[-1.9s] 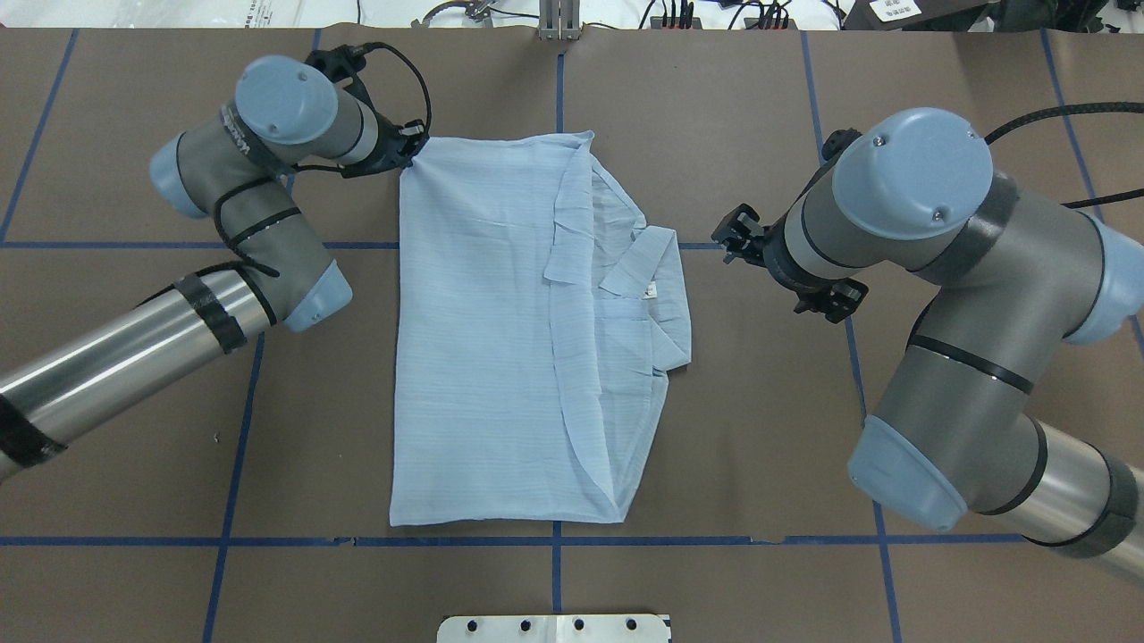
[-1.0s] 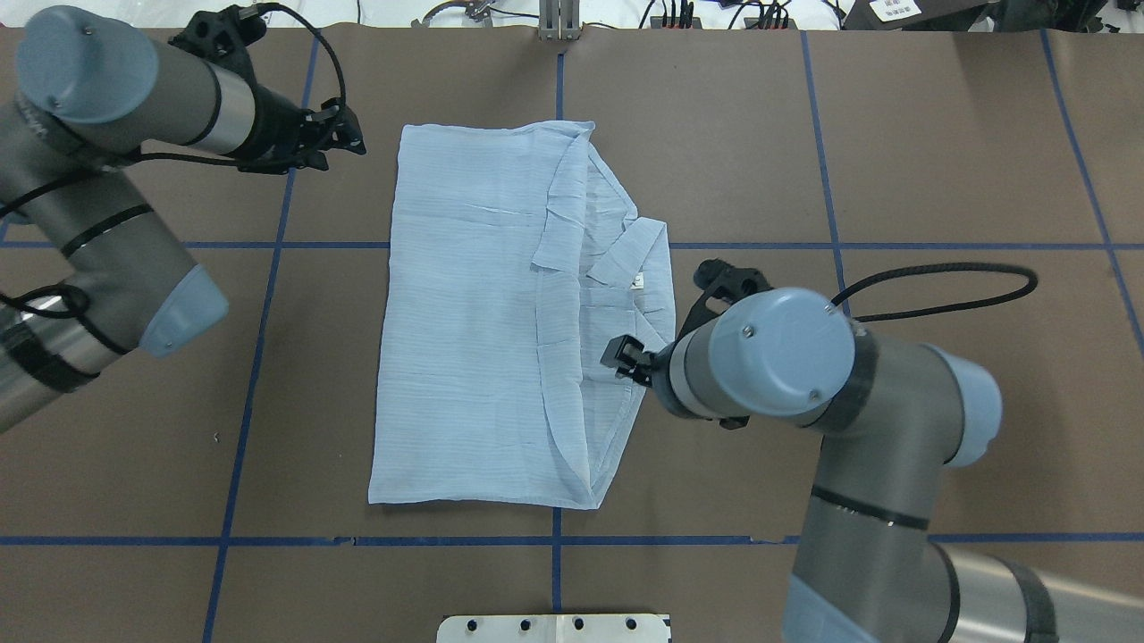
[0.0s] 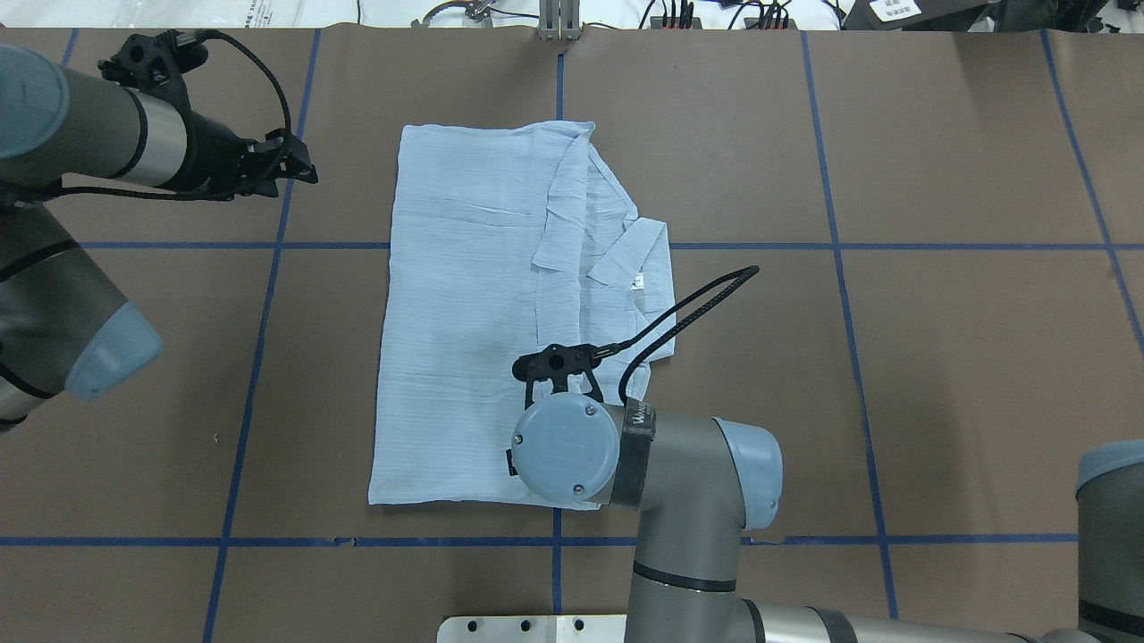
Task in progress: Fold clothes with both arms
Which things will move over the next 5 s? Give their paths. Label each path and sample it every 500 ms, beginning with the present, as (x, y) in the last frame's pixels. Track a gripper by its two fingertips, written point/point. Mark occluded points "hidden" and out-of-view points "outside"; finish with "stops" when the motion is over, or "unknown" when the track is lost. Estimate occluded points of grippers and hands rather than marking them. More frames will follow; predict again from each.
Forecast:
robot's right gripper: (546, 461)/(613, 442) (583, 469)/(645, 442) (668, 477)/(731, 447) (638, 450)/(703, 422) (553, 390)/(616, 369) (577, 364)/(638, 343) (680, 344)/(741, 318) (689, 336)/(756, 319) (630, 368)/(695, 395) (597, 423)/(642, 478) (591, 442)/(620, 501)

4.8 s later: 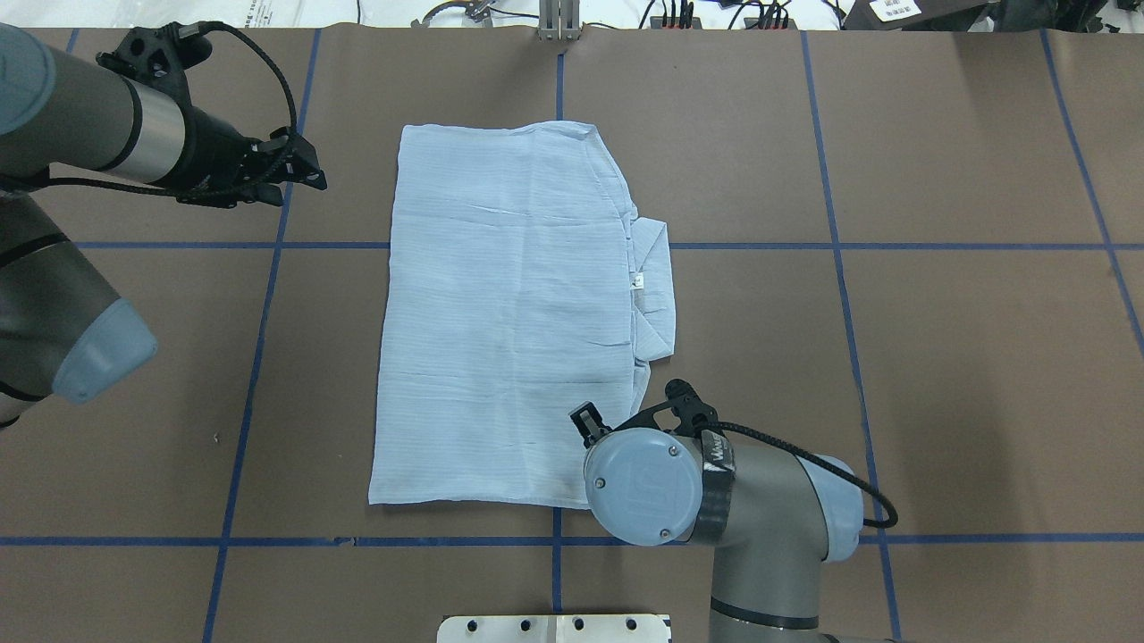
robot's left gripper: (281, 198)/(322, 182) (281, 194)/(322, 179) (281, 193)/(321, 178) (279, 191)/(320, 176) (279, 191)/(319, 176) (279, 191)/(319, 176) (279, 190)/(320, 175) (280, 190)/(320, 174) (279, 188)/(320, 173) (278, 188)/(318, 172) (334, 247)/(371, 226)
robot's right gripper: (590, 437)/(623, 496) (590, 444)/(619, 504) (587, 457)/(616, 516) (584, 464)/(613, 523) (579, 470)/(609, 524) (573, 470)/(604, 523) (570, 469)/(601, 521) (572, 467)/(603, 516) (572, 474)/(593, 507) (577, 484)/(578, 485) (590, 492)/(590, 493)

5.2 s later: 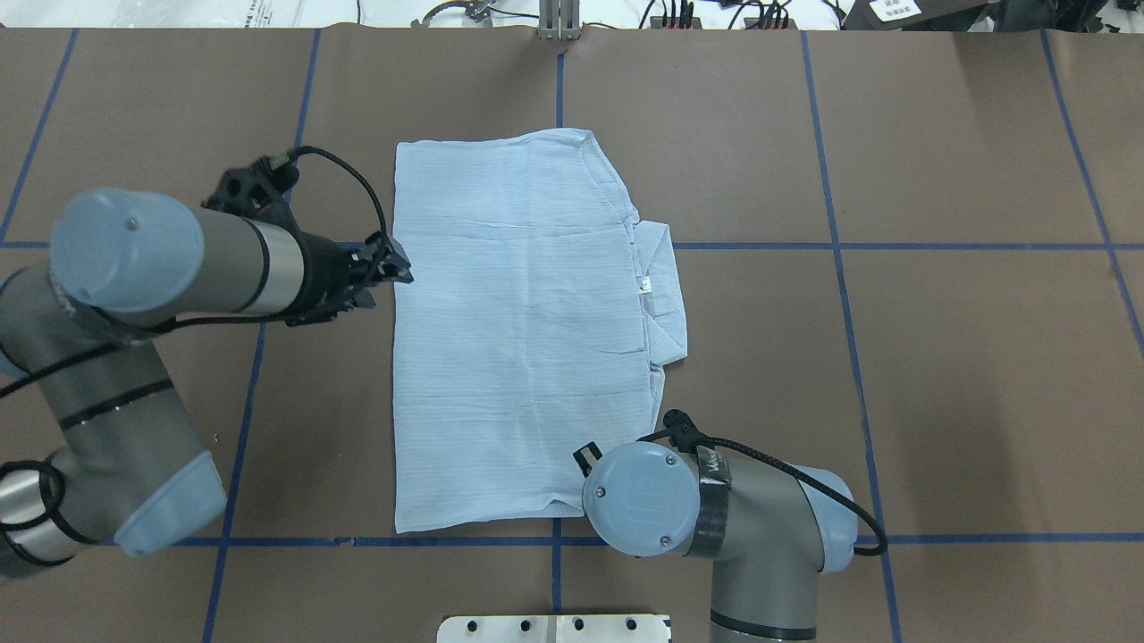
light blue shirt: (526, 330) (532, 345) (536, 354) (536, 354) (536, 354) (536, 354) (536, 354) (536, 354) (536, 354) (536, 354) (540, 364)
robot's left gripper: (369, 295)/(404, 272) (417, 434)/(448, 403) (419, 506)/(451, 469) (414, 553)/(443, 511) (412, 580)/(439, 537) (407, 585)/(434, 542) (411, 559)/(435, 520) (415, 566)/(439, 528) (416, 572)/(439, 536) (430, 559)/(437, 548) (442, 553)/(442, 553)
robot's right gripper: (605, 498)/(606, 499) (623, 523)/(624, 524) (630, 518)/(630, 519) stops

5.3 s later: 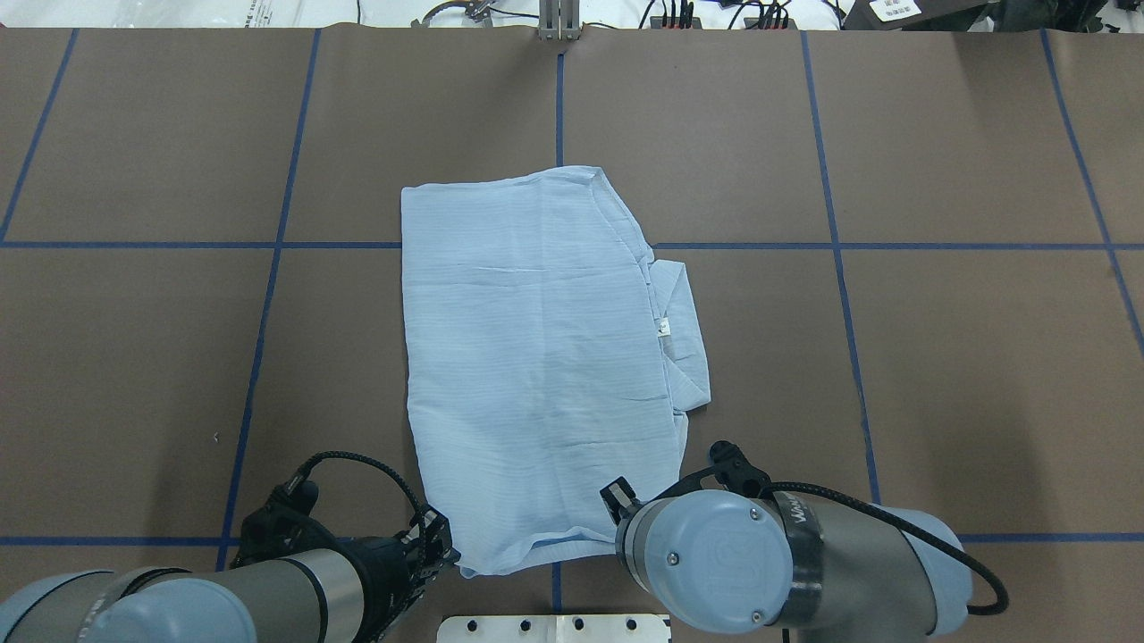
light blue shirt: (542, 370) (543, 360) (542, 336) (537, 311) (533, 291) (531, 276) stops
robot's left gripper: (453, 553)/(453, 553) (450, 520)/(450, 520) (427, 372)/(427, 372) (421, 273)/(421, 273) (415, 197)/(415, 197) (405, 179)/(405, 179) (405, 177)/(410, 173) (383, 142)/(395, 132) (290, 142)/(305, 136) (120, 151)/(144, 153) outside
robot's right gripper: (632, 535)/(633, 536) (647, 495)/(648, 496) (632, 376)/(632, 377) (601, 277)/(602, 278) (581, 206)/(582, 207) (579, 190)/(579, 191) (575, 184)/(576, 185) (585, 136)/(617, 167) (661, 127)/(714, 160) (821, 157)/(888, 178) (950, 218)/(1028, 228)

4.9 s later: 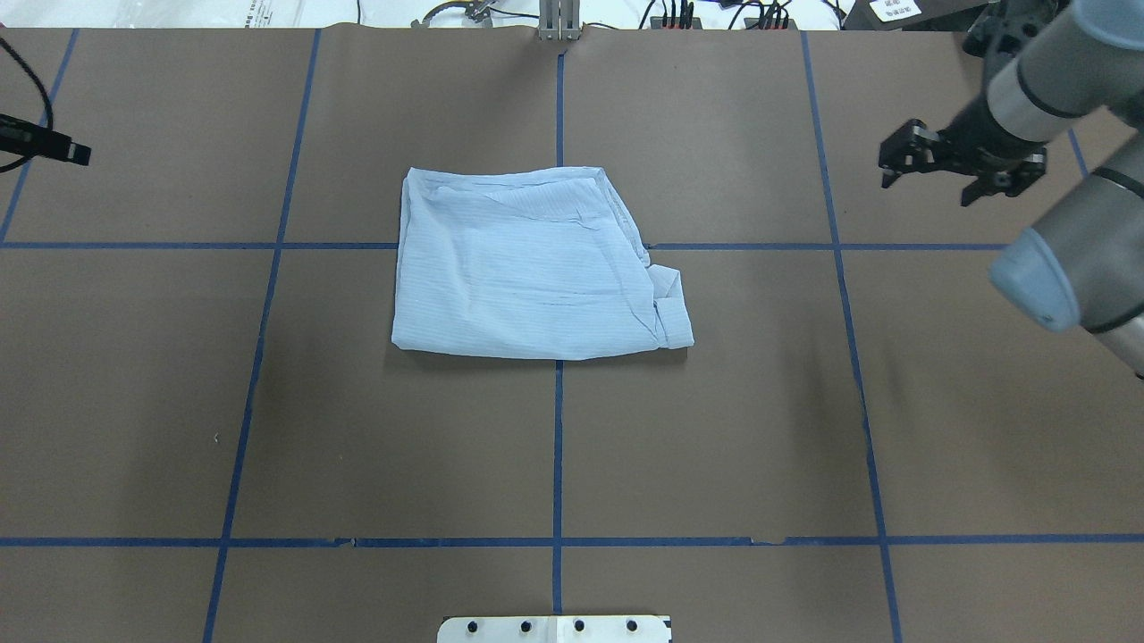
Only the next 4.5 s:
robot's left gripper: outside/(22, 161) outside outside outside outside outside outside stops
robot's right gripper: (932, 208)/(1009, 220) (1025, 245)/(1108, 247) outside outside outside outside outside outside stops

